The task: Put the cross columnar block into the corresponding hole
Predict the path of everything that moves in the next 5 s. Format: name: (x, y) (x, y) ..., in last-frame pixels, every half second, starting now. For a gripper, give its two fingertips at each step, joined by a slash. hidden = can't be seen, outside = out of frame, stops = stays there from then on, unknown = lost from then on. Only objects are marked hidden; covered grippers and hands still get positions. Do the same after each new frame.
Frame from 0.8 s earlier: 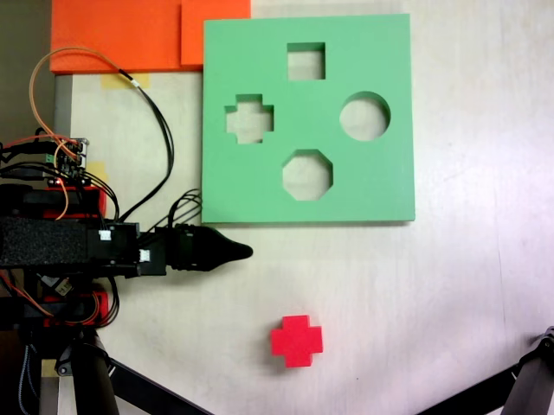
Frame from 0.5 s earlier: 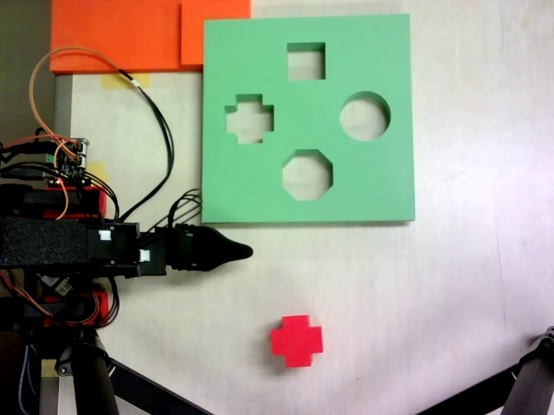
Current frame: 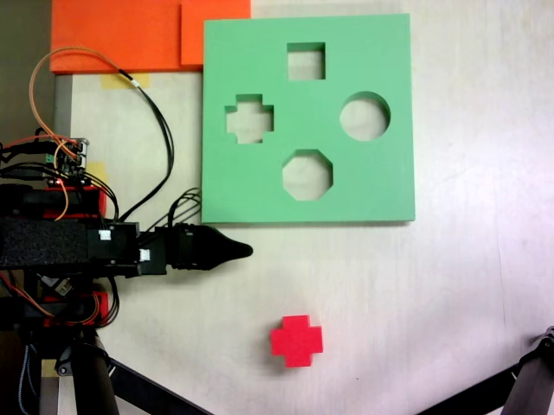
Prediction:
red cross-shaped block: (297, 341) (297, 341) (297, 341) (297, 341) (297, 341) (297, 341) (297, 340) (297, 337) (293, 263) (255, 170) (237, 118)
black robot gripper: (251, 249)/(252, 251) (236, 260)/(240, 288) (224, 264)/(229, 303) (234, 284)/(233, 333) (257, 303)/(254, 360) (282, 311)/(280, 373) (297, 315)/(295, 375) (297, 315)/(295, 363) (288, 237)/(282, 287) (250, 140)/(241, 193) (233, 89)/(224, 142)

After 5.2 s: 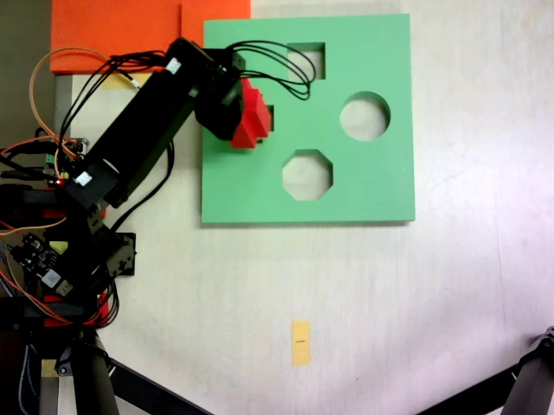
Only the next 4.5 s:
black robot gripper: (236, 83)/(229, 136) (238, 82)/(231, 133) (240, 81)/(233, 131) (241, 81)/(233, 131) (241, 83)/(232, 134) (243, 91)/(238, 150) (268, 166)/(269, 195) (265, 252)/(267, 254) (252, 253)/(253, 255) (251, 256)/(252, 258)

